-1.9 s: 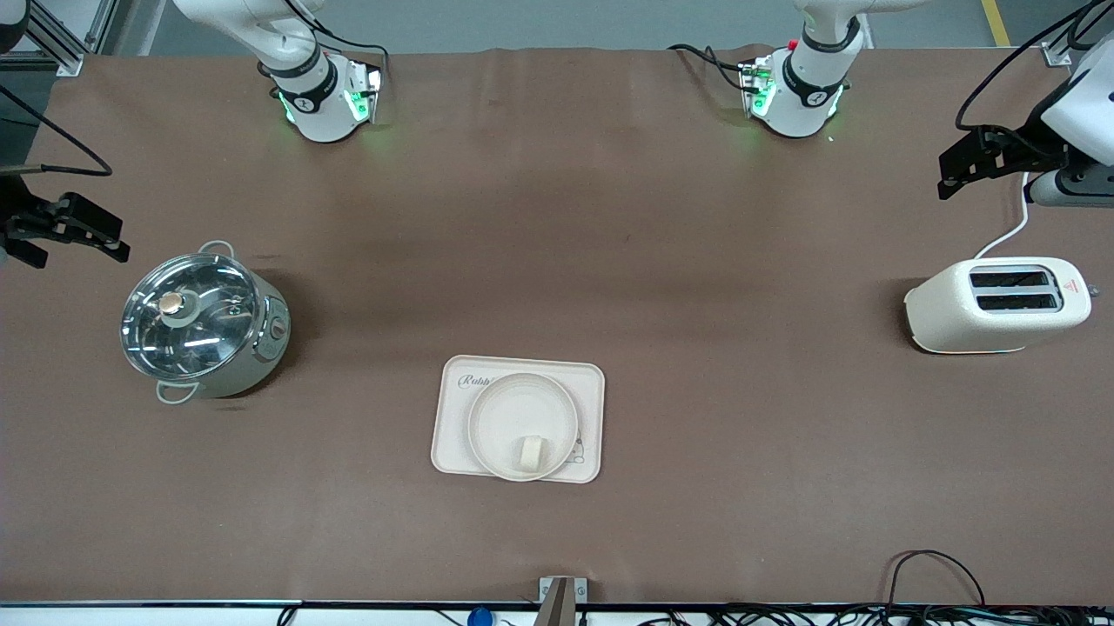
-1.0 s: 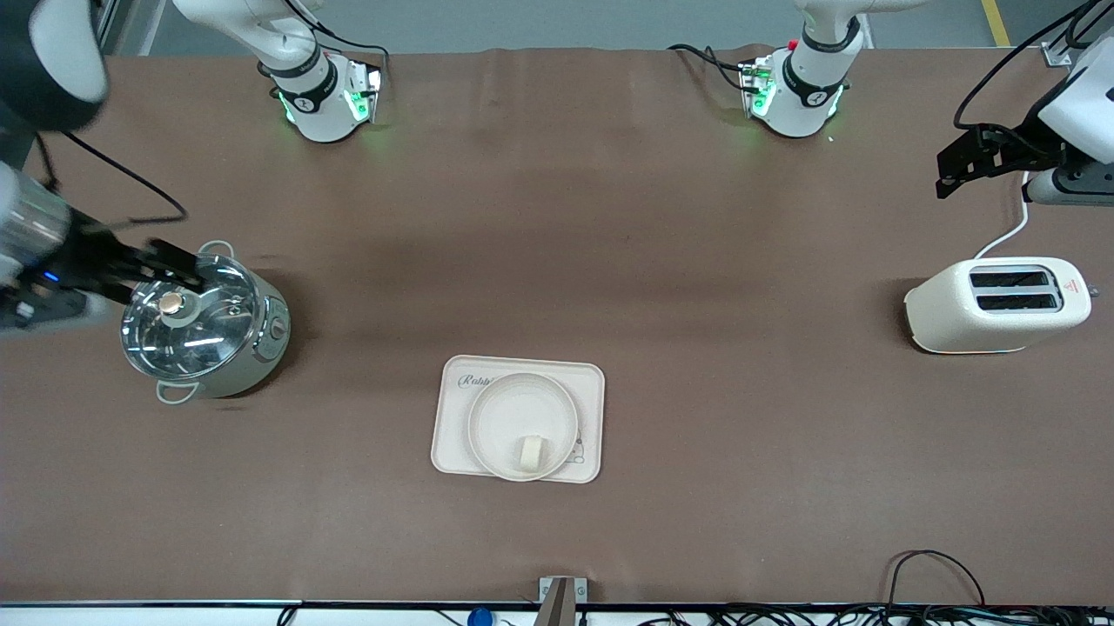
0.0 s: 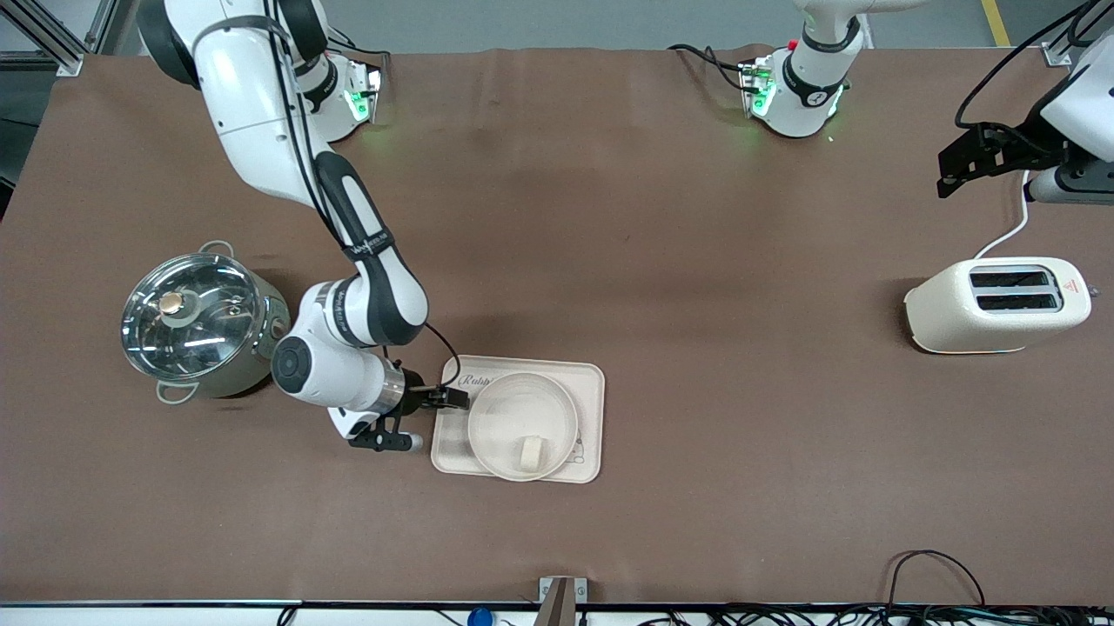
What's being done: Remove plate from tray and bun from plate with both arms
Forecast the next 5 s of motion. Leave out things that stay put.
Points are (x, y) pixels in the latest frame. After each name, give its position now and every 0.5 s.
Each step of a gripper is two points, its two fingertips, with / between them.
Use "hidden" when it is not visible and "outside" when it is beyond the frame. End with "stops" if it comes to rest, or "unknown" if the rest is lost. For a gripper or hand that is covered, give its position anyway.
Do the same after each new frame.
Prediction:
round cream plate: (524, 426) (524, 426) (527, 416) (542, 370) (559, 326) (581, 294) (602, 264) stops
small white bun: (533, 454) (533, 454) (533, 444) (534, 399) (539, 355) (568, 321) (595, 290) stops
robot's left gripper: (942, 192)/(1022, 196) (953, 190)/(1034, 193) (950, 190)/(1032, 193) (949, 185)/(1031, 188) (948, 185)/(1029, 188) (947, 185)/(1028, 188) (843, 204)/(916, 217) (708, 234)/(772, 241) (598, 229)/(655, 222) (570, 252)/(615, 232) (578, 278)/(615, 253)
robot's right gripper: (425, 403)/(464, 404) (456, 417)/(483, 420) (478, 419)/(482, 420) (487, 400)/(489, 400) (508, 320)/(510, 320) (553, 262)/(556, 261) (514, 297)/(544, 292) (372, 362)/(420, 352) (193, 377)/(250, 372) (22, 303)/(99, 301) (26, 251)/(96, 249)

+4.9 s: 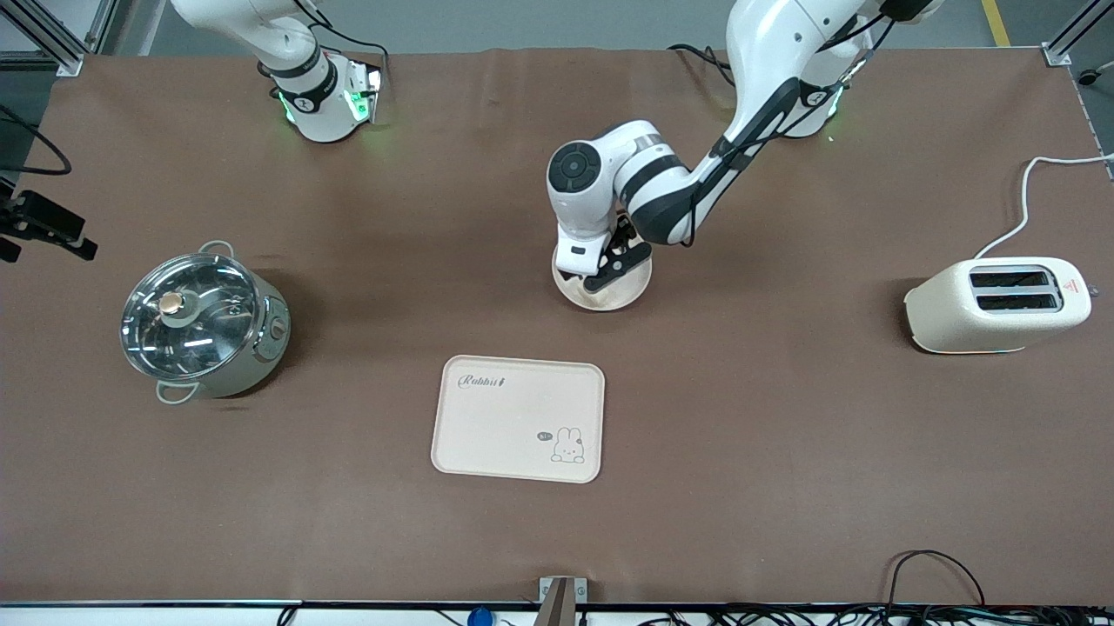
small white bun: (595, 290) hidden hidden hidden hidden hidden hidden (790, 386) stops
robot's left gripper: (579, 274)/(618, 250) (584, 291)/(615, 265) (583, 299)/(610, 275) (587, 294)/(600, 283) (587, 289)/(592, 285) (633, 313)/(639, 310) (740, 371)/(746, 367) (779, 394)/(791, 386) (769, 411)/(806, 385) (809, 391)/(864, 371) (892, 311)/(961, 299)
robot's right gripper: (18, 256)/(89, 255) (36, 249)/(108, 245) (33, 247)/(108, 242) (16, 245)/(95, 240) (24, 232)/(101, 228) (24, 232)/(101, 228) (28, 231)/(105, 226) stops

